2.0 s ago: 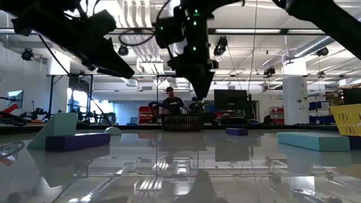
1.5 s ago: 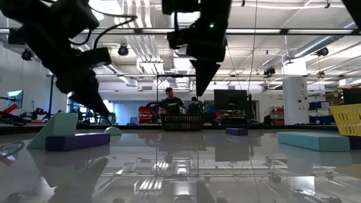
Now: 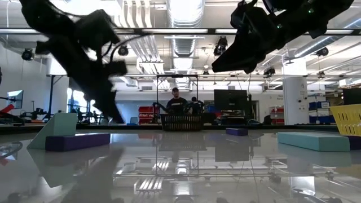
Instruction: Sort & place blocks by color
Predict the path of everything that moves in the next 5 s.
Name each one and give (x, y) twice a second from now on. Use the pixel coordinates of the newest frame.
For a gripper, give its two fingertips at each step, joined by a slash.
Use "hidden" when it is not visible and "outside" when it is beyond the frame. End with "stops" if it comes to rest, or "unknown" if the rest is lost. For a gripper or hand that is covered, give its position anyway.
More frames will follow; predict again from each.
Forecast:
teal half-round block: (116, 121) (106, 61) hidden hidden hidden hidden hidden hidden hidden hidden hidden
robot's left gripper: (121, 120)/(122, 122) (115, 63)/(114, 59) outside outside outside outside outside (72, 42)/(55, 33) (140, 31)/(133, 33) (135, 45)/(132, 46) (134, 44)/(131, 46)
robot's right gripper: (213, 66)/(213, 69) (215, 68)/(215, 72) (216, 65)/(216, 69) (215, 63)/(215, 67) (215, 63)/(215, 67) (215, 63)/(215, 67) (215, 63)/(215, 68) (201, 36)/(202, 42) (190, 13)/(191, 16) (235, 81)/(236, 81) (240, 103)/(241, 103)

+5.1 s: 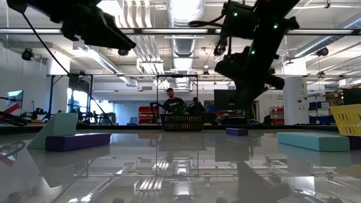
purple rectangular block: (237, 131) (237, 131) (236, 130) (239, 132) (238, 132) (237, 118) (274, 87) (335, 91) hidden hidden hidden
robot's right gripper: (237, 108)/(238, 108) (231, 122)/(239, 120) (230, 126)/(245, 123) (222, 129)/(236, 129) (227, 131)/(233, 130) (231, 117)/(235, 117) (253, 85)/(258, 87) (341, 91)/(348, 91) outside outside (325, 72)/(340, 77)

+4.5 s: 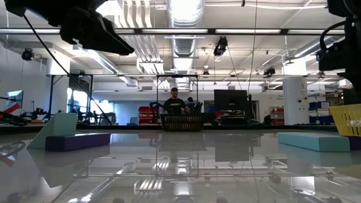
teal rectangular block: (312, 141) (312, 141) (312, 141) (312, 141) (303, 141) (269, 139) (269, 139) (271, 139) (273, 139) (272, 139) (266, 132)
robot's right gripper: outside (325, 72)/(340, 77) (321, 73)/(332, 78) (304, 117)/(310, 116) (304, 137)/(304, 137) (262, 116)/(264, 116) (260, 123)/(279, 122) (259, 138)/(281, 137) (260, 146)/(281, 145) (260, 151)/(273, 149) (257, 144)/(265, 143)

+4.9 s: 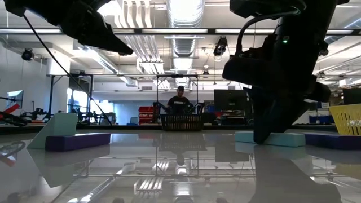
teal rectangular block: (270, 139) (249, 103) (219, 23) (211, 5) (210, 4) (211, 2) (212, 1) (211, 2) (204, 18) (115, 49) hidden
robot's left gripper: (131, 51)/(130, 50) (139, 28)/(138, 20) (151, 4)/outside (170, 4)/outside (199, 17)/outside (210, 8)/outside (211, 11)/outside (213, 10)/(218, 1) (206, 35)/(211, 27) (110, 64)/(115, 57) outside
robot's right gripper: (260, 150)/(269, 149) (243, 105)/(248, 105) (210, 24)/(212, 30) outside/(205, 7) outside outside outside outside outside outside outside

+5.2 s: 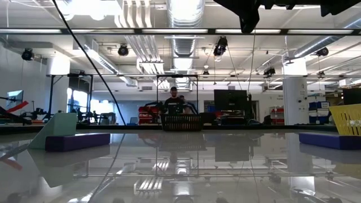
teal triangular block: (57, 133) (57, 133) (57, 133) (57, 133) (58, 133) (60, 133) (79, 111) (125, 57) (171, 2) hidden hidden
purple rectangular block: (78, 142) (78, 142) (78, 142) (78, 142) (78, 142) (78, 142) (80, 142) (85, 142) (90, 142) stops
robot's left gripper: outside outside outside (26, 46)/(7, 23) (62, 89)/(38, 87) (79, 123)/(56, 126) (81, 123)/(69, 125) (112, 90)/(107, 90) outside outside outside
robot's right gripper: outside outside outside outside/(214, 1) outside/(215, 4) outside/(215, 4) outside/(215, 4) outside/(214, 10) outside/(204, 14) outside/(204, 0) outside/(204, 2)

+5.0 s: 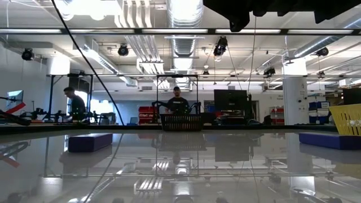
robot's left gripper: outside outside outside outside outside outside (65, 63)/(33, 44) (95, 116)/(59, 119) (112, 123)/(72, 128) (120, 138)/(69, 145) (106, 146)/(73, 151)

